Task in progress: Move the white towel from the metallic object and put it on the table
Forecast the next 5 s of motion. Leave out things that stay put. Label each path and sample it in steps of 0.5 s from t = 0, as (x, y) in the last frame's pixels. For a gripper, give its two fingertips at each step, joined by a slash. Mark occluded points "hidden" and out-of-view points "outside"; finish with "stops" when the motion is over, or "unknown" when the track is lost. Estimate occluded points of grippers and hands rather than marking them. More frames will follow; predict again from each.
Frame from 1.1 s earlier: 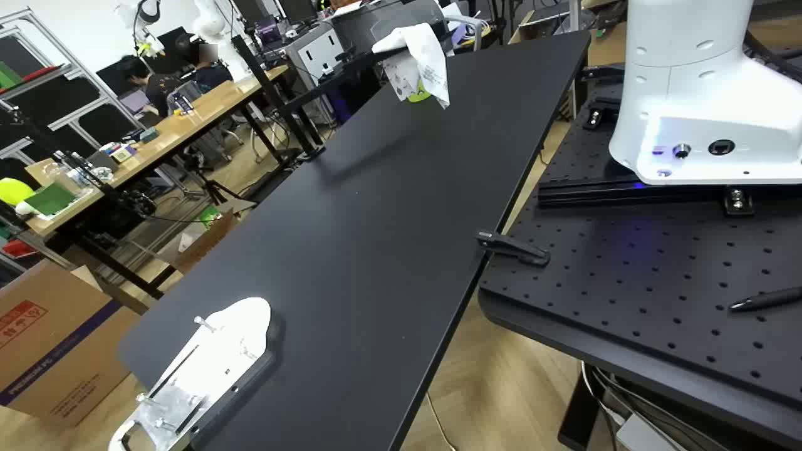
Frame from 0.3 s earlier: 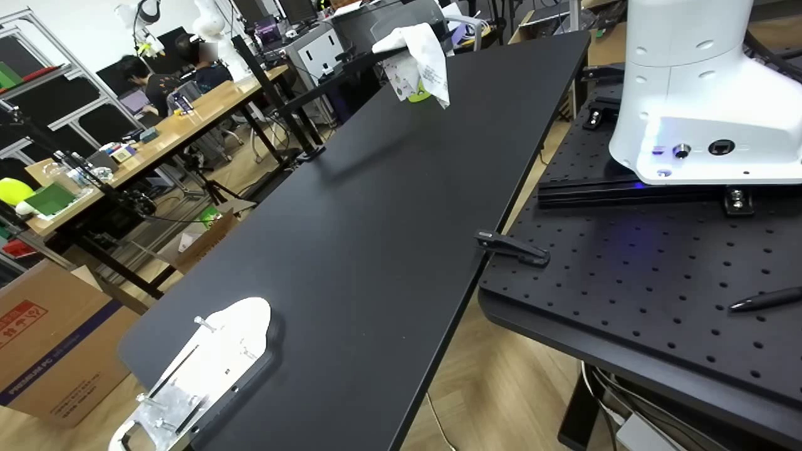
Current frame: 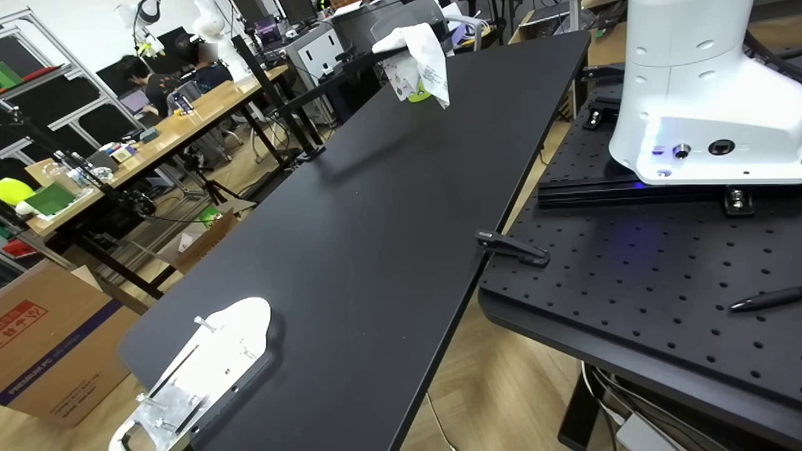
white towel: (417, 60) (417, 60) (417, 60) (417, 60) (417, 60) (419, 58) (421, 59) (417, 55) (412, 49) (410, 54) (397, 101)
black robot gripper: outside outside outside outside outside (406, 33)/(410, 27) (407, 46)/(410, 42) (403, 42)/(406, 39) (397, 33)/(401, 30) (393, 36)/(397, 33) (382, 80)/(386, 77)

